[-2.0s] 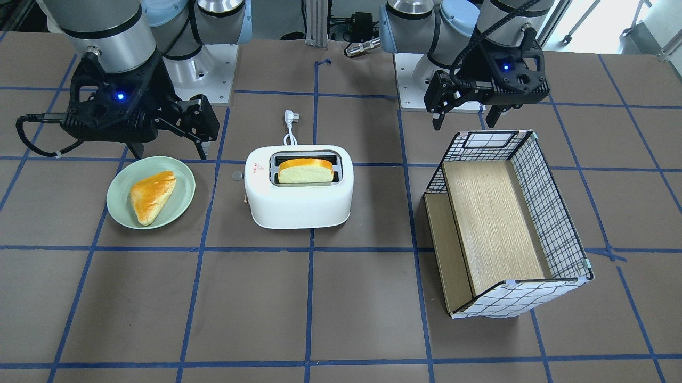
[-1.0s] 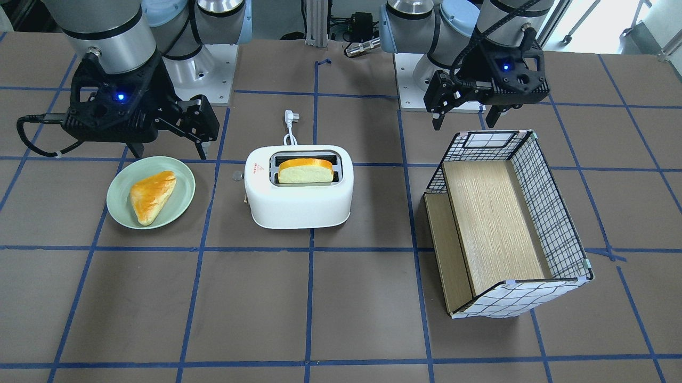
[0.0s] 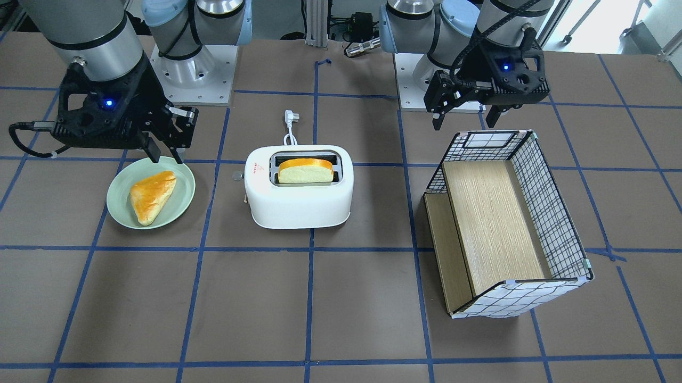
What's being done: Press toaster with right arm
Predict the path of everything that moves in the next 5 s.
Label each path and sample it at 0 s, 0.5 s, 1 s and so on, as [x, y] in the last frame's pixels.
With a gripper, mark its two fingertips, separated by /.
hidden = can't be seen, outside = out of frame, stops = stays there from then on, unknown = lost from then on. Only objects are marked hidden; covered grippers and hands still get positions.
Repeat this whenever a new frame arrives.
robot's right gripper: [181, 159]/[157, 158] [151, 142]/[151, 142] [183, 147]/[183, 147] [221, 167]/[221, 167] [230, 175]/[230, 175] [233, 177]/[233, 177] [235, 178]/[235, 178] [236, 180]/[236, 180] stops

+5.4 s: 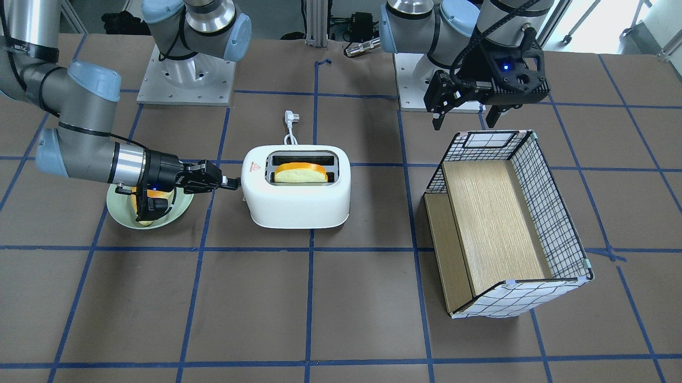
robot's right gripper: [237, 185]/[237, 185] [236, 187]/[236, 187] [237, 187]/[237, 187] [235, 188]/[235, 188] [225, 188]/[225, 188] [191, 186]/[191, 186] [131, 158]/[129, 159] [118, 162]/[101, 161] [130, 166]/[72, 163] [148, 164]/[88, 163] [154, 163]/[94, 163]

